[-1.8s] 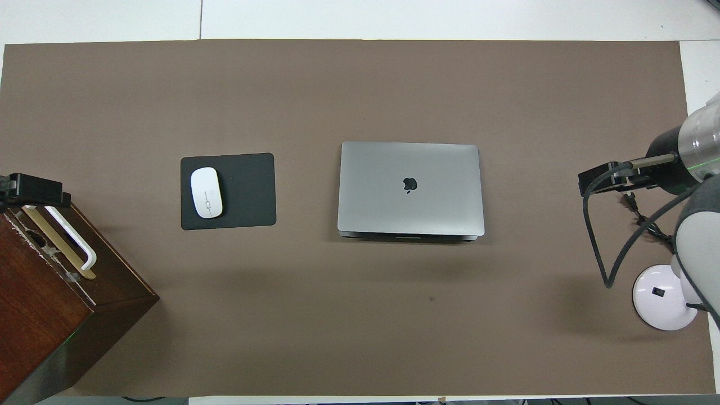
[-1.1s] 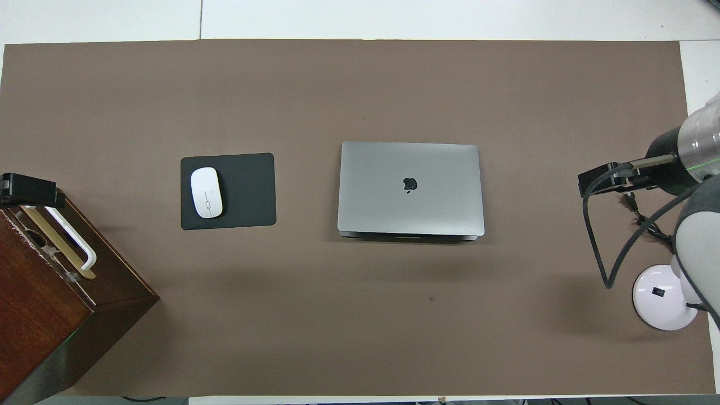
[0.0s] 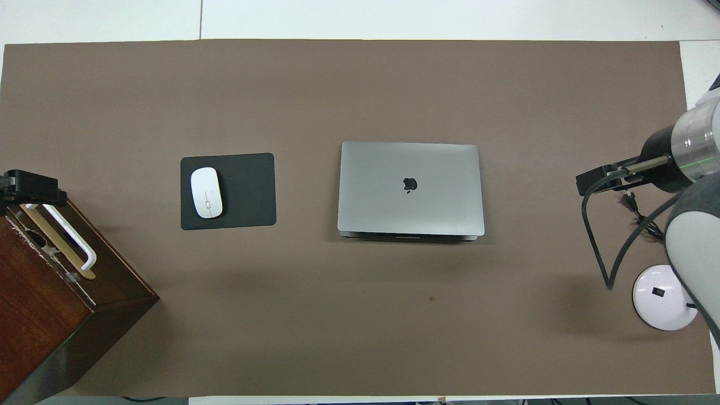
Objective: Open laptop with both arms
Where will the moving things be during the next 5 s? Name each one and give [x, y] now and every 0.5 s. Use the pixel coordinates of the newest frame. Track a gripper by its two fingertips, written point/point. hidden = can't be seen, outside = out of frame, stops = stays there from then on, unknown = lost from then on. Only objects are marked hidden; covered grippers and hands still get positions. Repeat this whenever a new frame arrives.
robot's left gripper: [59, 199]/[4, 208] [39, 203]/[36, 203] [77, 183]/[77, 183] [150, 196]/[149, 196] [205, 223]/[204, 222] [247, 233]/[247, 233] [298, 243]/[298, 243] [322, 242]/[321, 242] [331, 245]/[331, 244] [339, 236]/[339, 236] [342, 228]/[342, 228]
robot's right gripper: [636, 176]/[582, 187] [595, 206]/[557, 208] [564, 234]/[539, 230] [537, 245]/[515, 242] [510, 250]/[494, 247] [465, 244]/[452, 236] [453, 234]/[436, 218] [433, 219]/[420, 195] [426, 223]/[416, 196] [422, 227]/[414, 200] [420, 230]/[411, 204]

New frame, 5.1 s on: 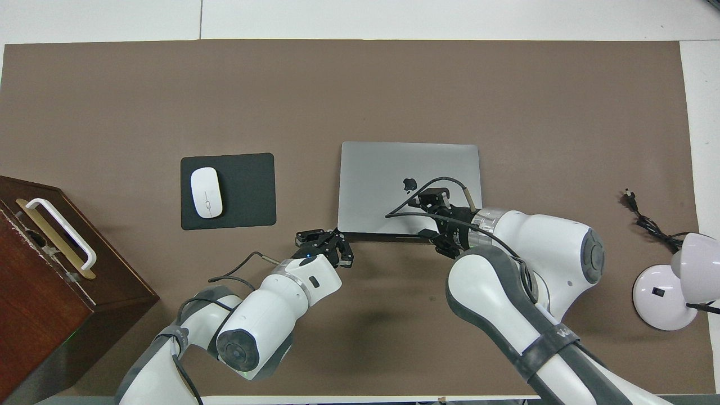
robot's right gripper: [420, 231]/[411, 203] [414, 235]/[404, 205] [409, 242]/[398, 212] [406, 248]/[395, 217] [413, 245]/[402, 216] [417, 246]/[405, 217] [425, 235]/[412, 208] [418, 225]/[405, 198] [416, 198]/[403, 169] [422, 168]/[409, 138] [436, 143]/[422, 114]

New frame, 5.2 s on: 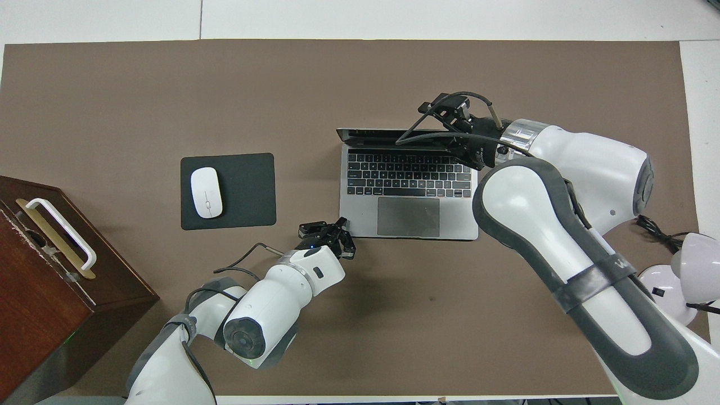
robot's left gripper: [345, 219]/[344, 219] [345, 219]/[344, 219] [345, 219]/[344, 219] [345, 219]/[344, 219] [345, 219]/[345, 219] [344, 211]/[343, 211] [329, 200]/[328, 200] [304, 196]/[299, 195] [280, 207]/[238, 196] [225, 226]/[175, 214] [163, 224]/[110, 219]
robot's right gripper: [435, 137]/[422, 107] [439, 122]/[426, 92] [440, 118]/[426, 87] [440, 117]/[427, 87] [438, 124]/[421, 88] [440, 144]/[416, 111] [478, 172]/[439, 152] [530, 186]/[484, 172] [580, 185]/[529, 181] [605, 164]/[551, 163] [628, 170]/[569, 171]

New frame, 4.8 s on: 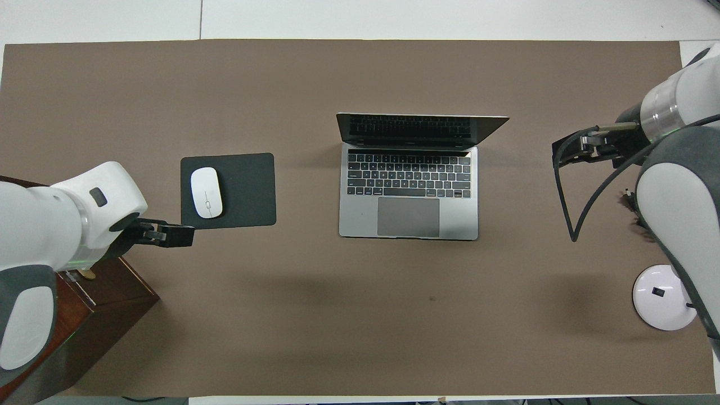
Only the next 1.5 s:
robot's left gripper: [188, 230]/[136, 222] [113, 217]/[57, 219] [70, 201]/[7, 204] [67, 189]/[6, 193]
robot's right gripper: [613, 161]/[557, 161] [644, 172]/[585, 171] stops

